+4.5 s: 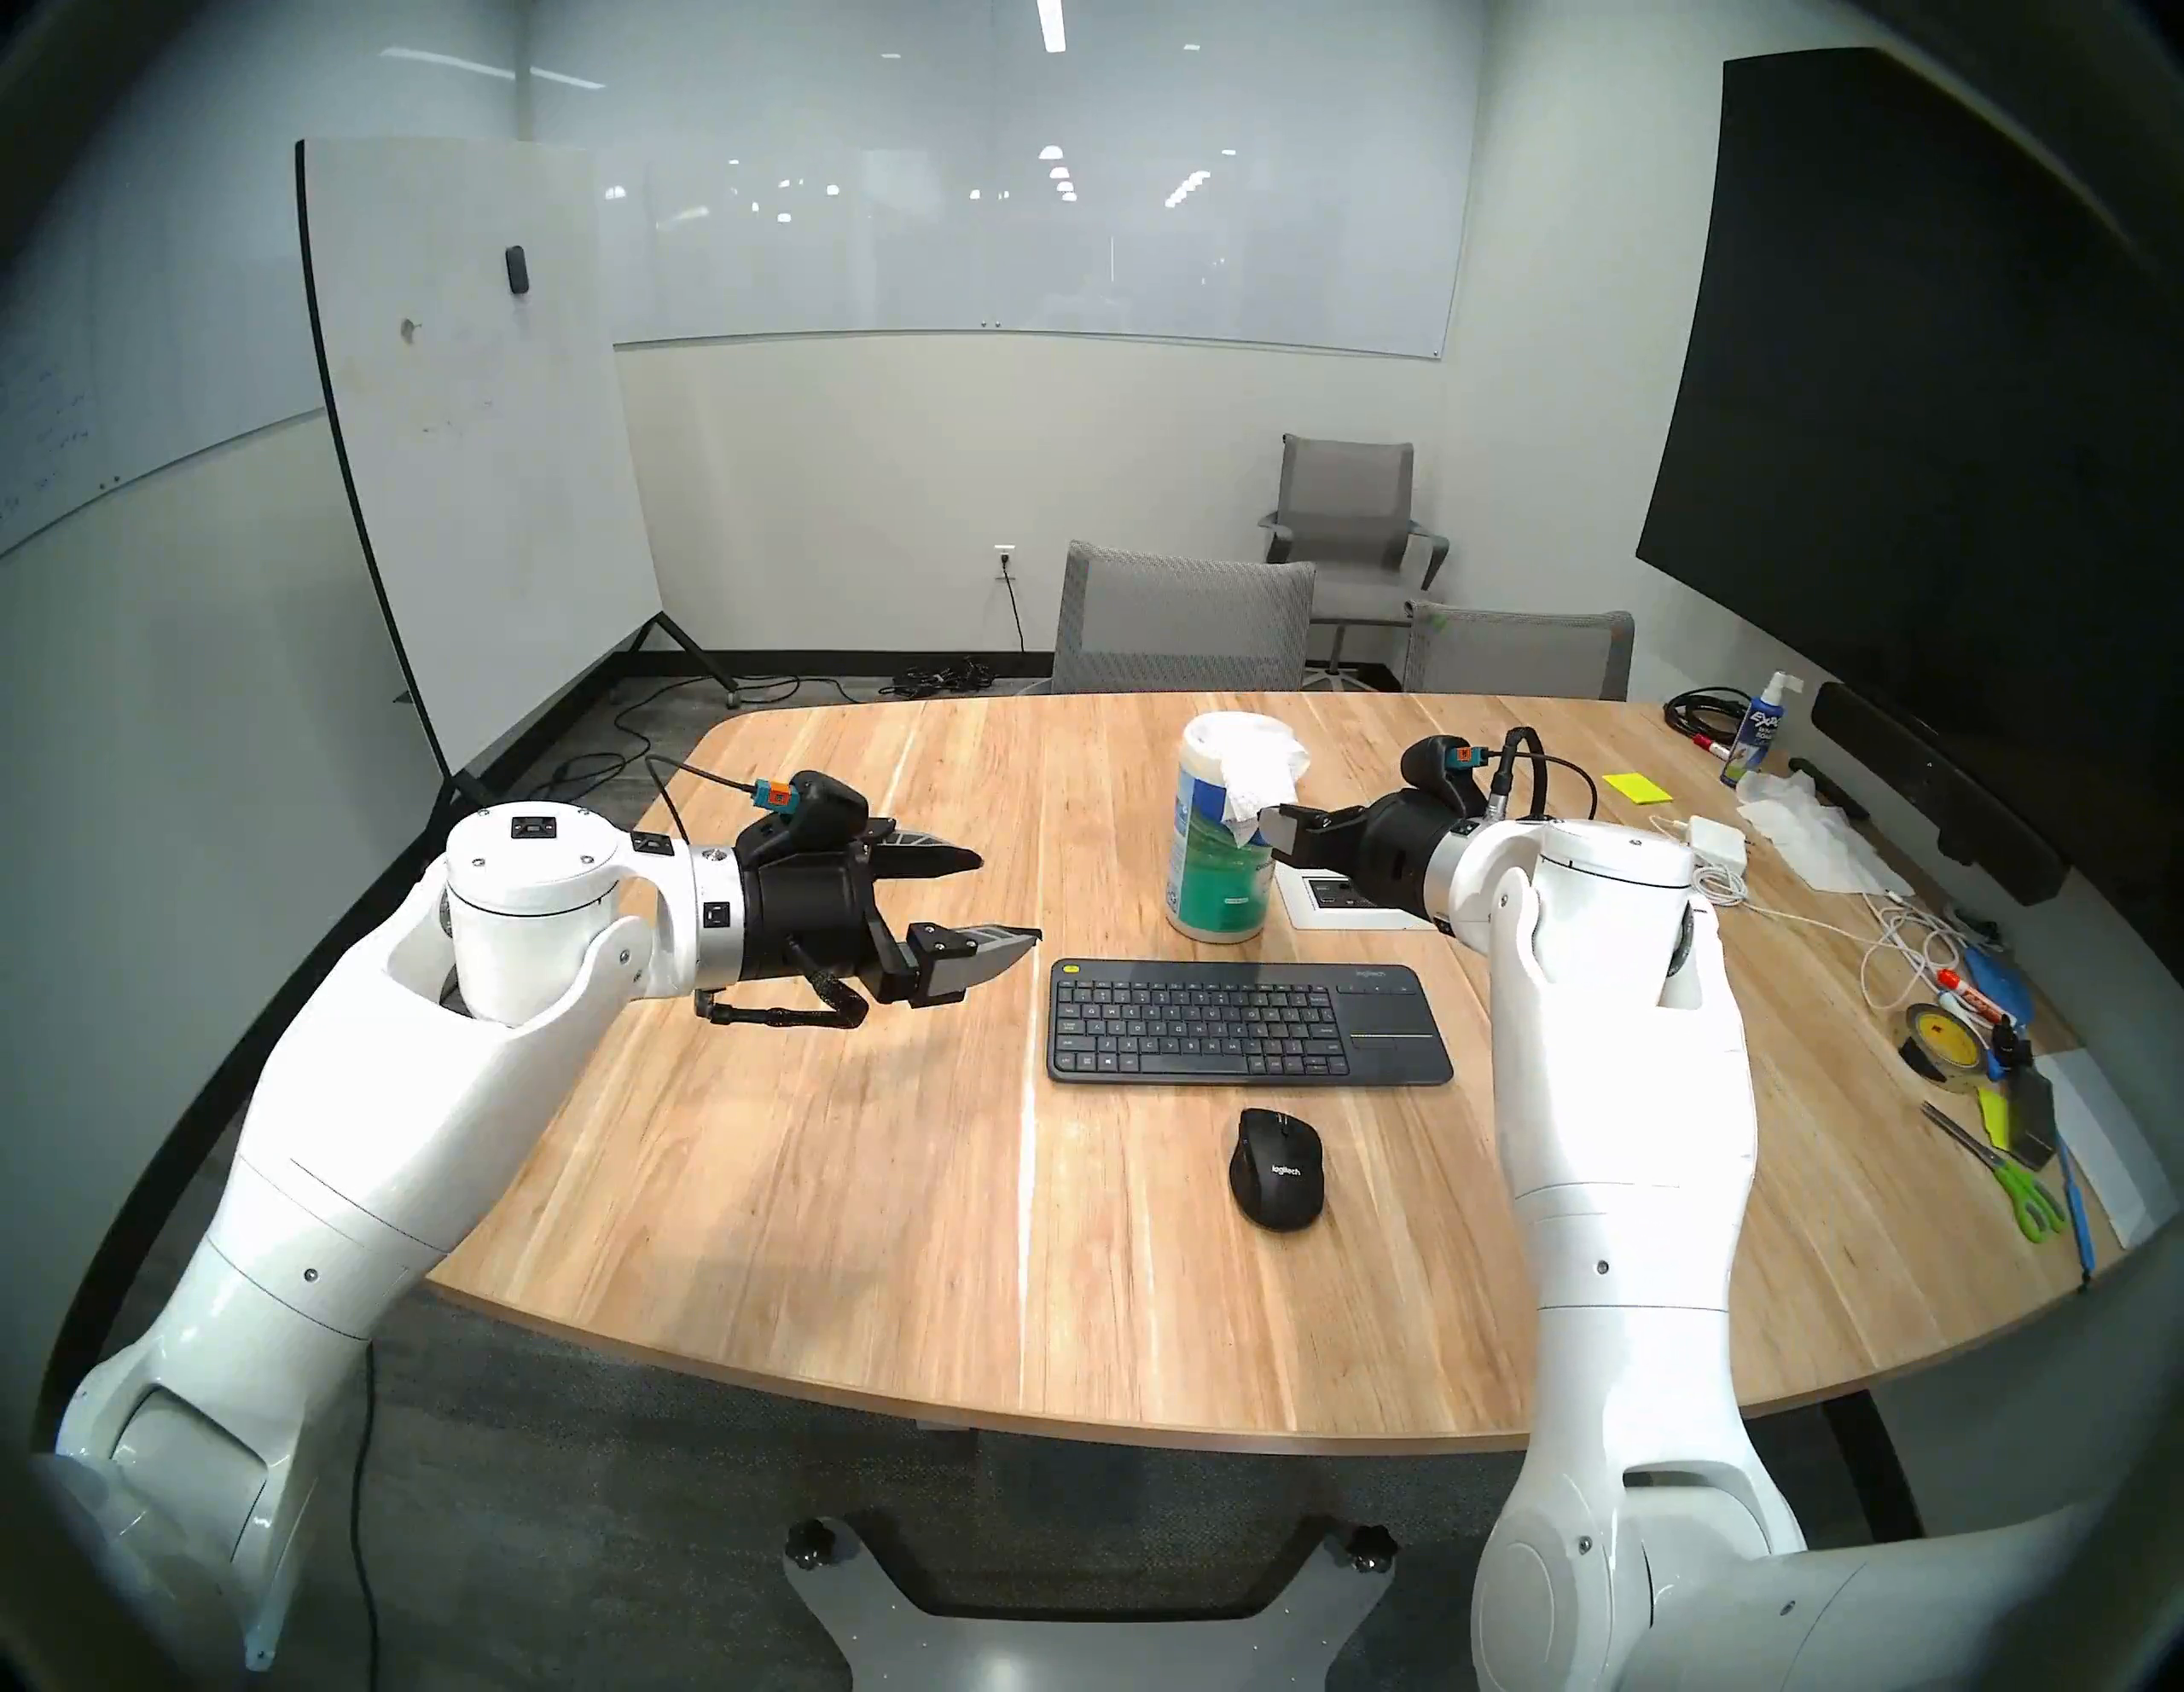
right gripper: (1235, 819)/(1300, 808) (1230, 807)/(1289, 797) (1224, 796)/(1277, 786) stops

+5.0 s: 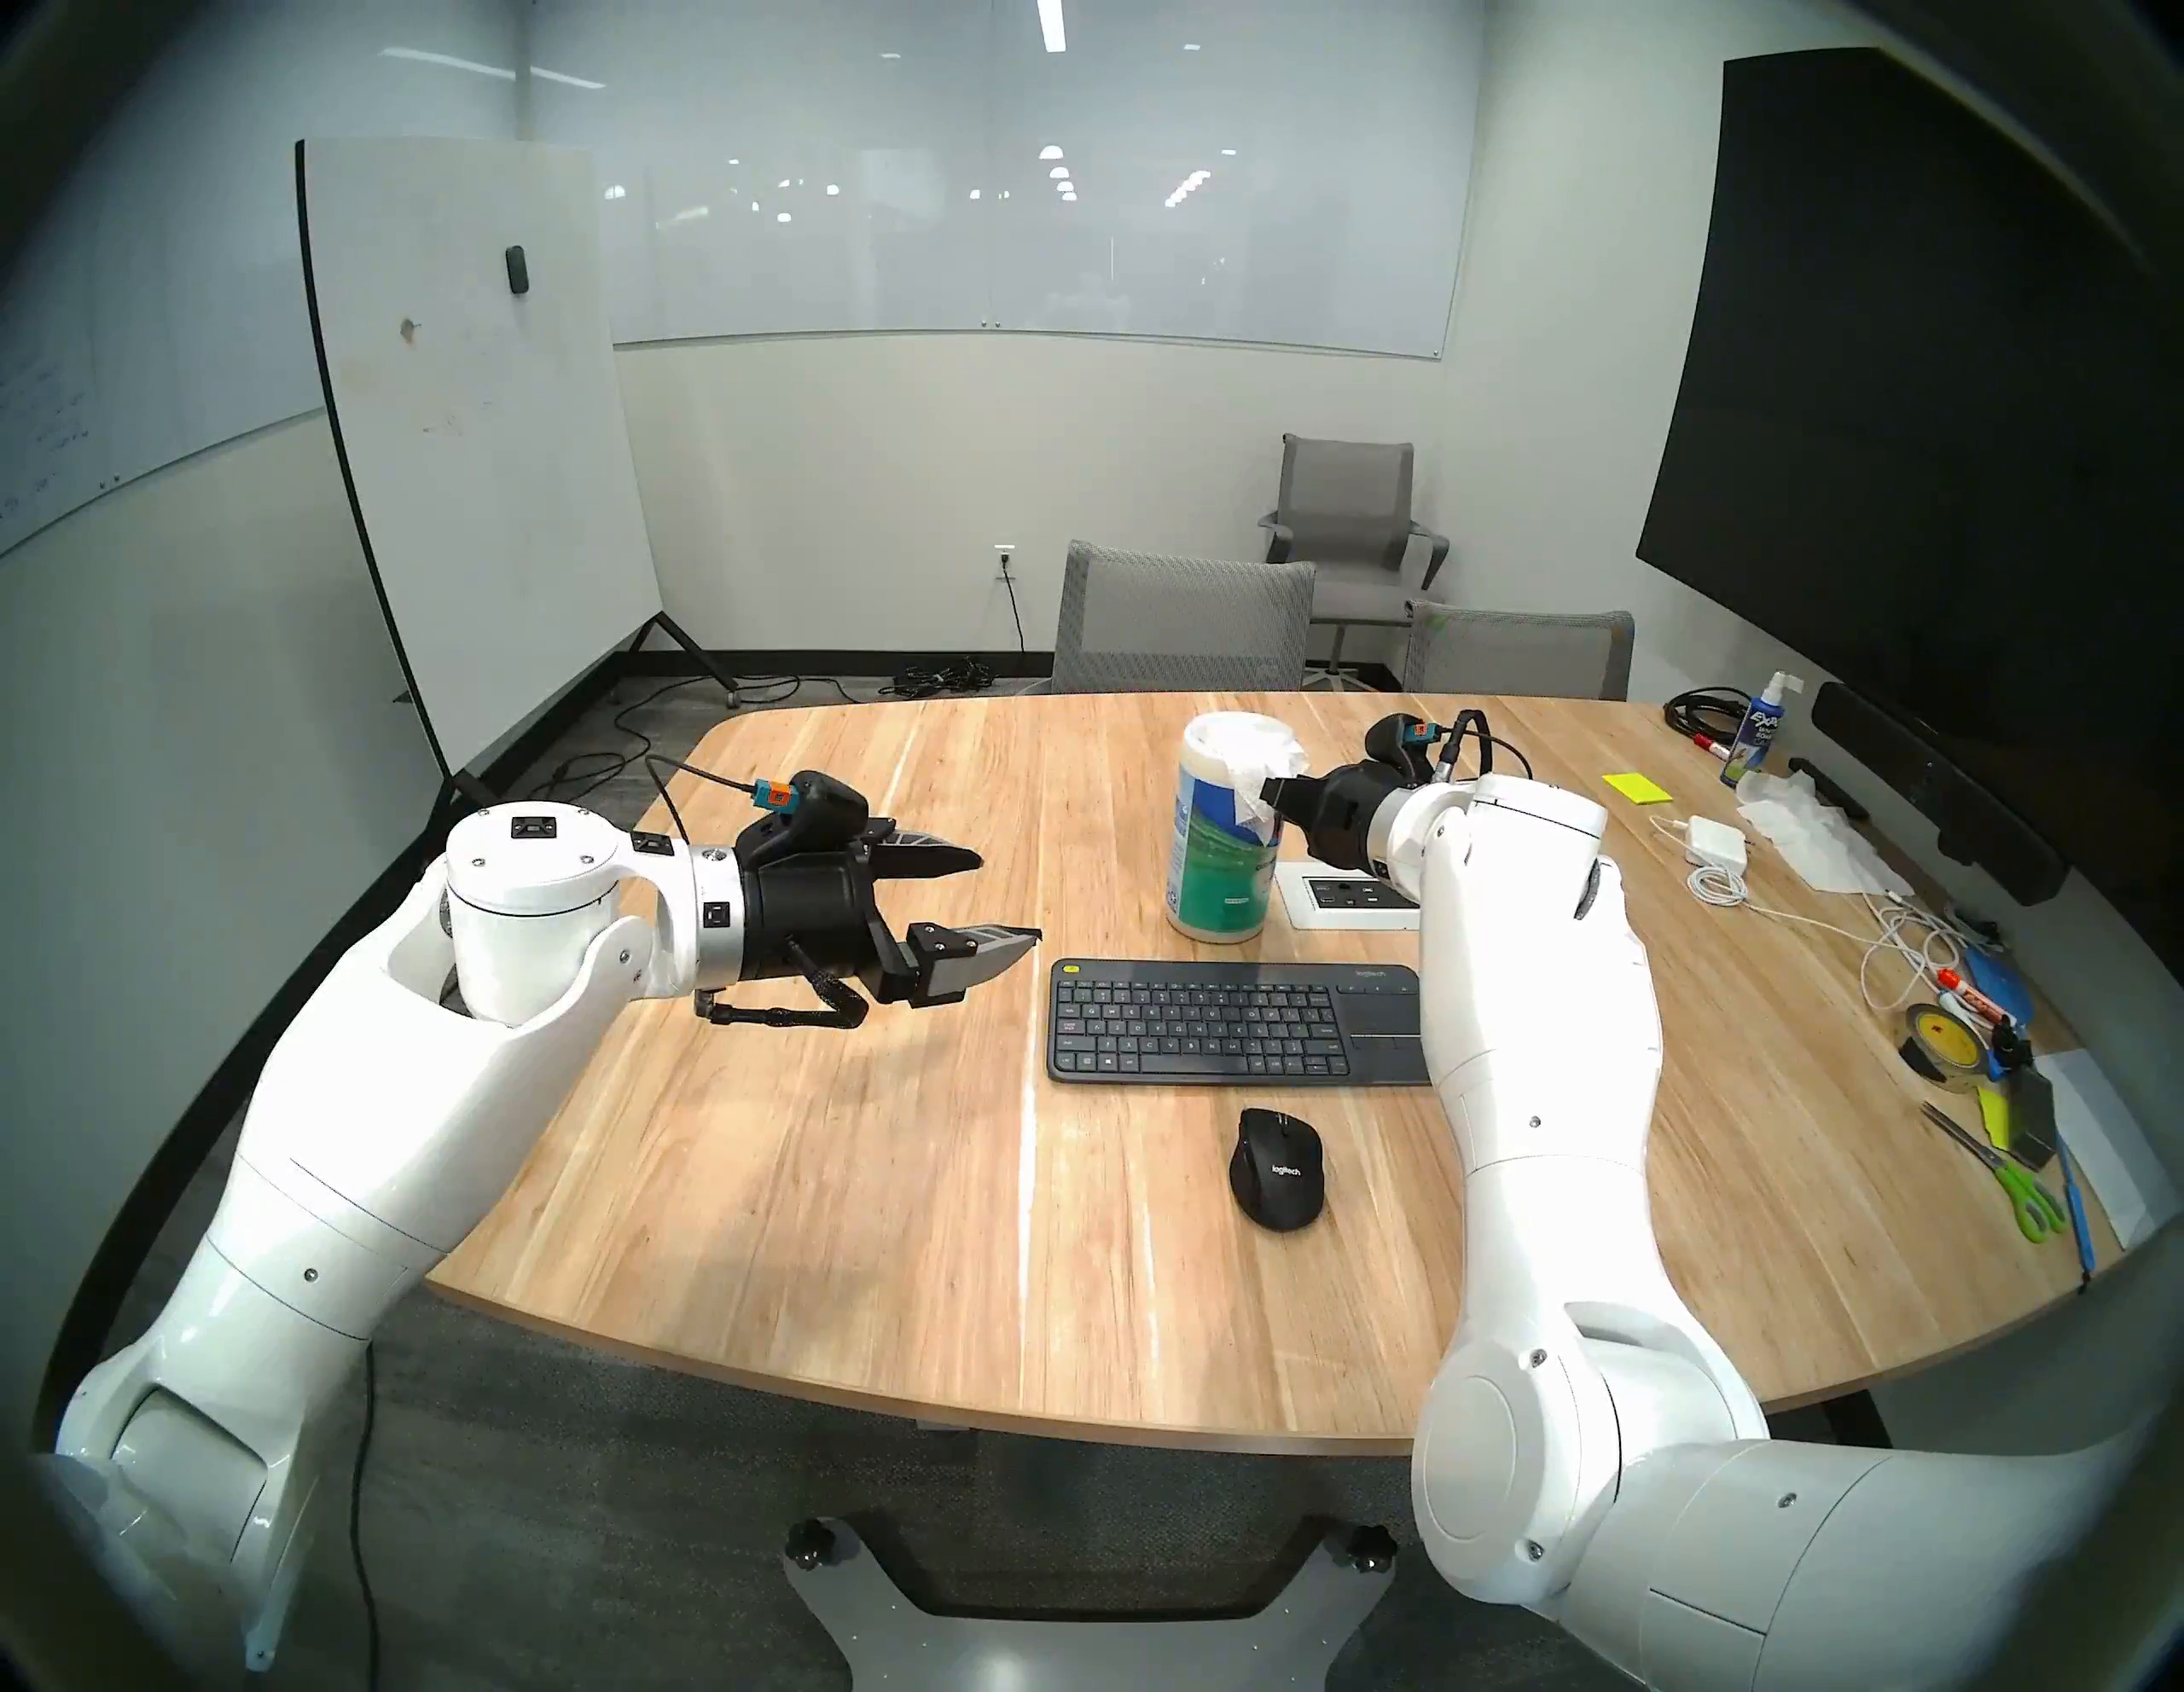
white disinfecting wipe: (1256, 764) (1290, 761) (1340, 788) (1390, 816) (1417, 849) (1410, 886) (1406, 906) (1407, 909) (1412, 902) (1405, 926) (1395, 957)
right gripper: (1259, 788)/(1266, 785) (1314, 771)/(1321, 767) (1370, 775)/(1377, 771) (1427, 779)/(1434, 775) (1458, 800)/(1465, 797) (1447, 845)/(1454, 842) (1439, 871)/(1446, 868) (1443, 872)/(1450, 868) (1443, 865)/(1450, 861) (1431, 889)/(1438, 885) (1415, 922)/(1422, 916)

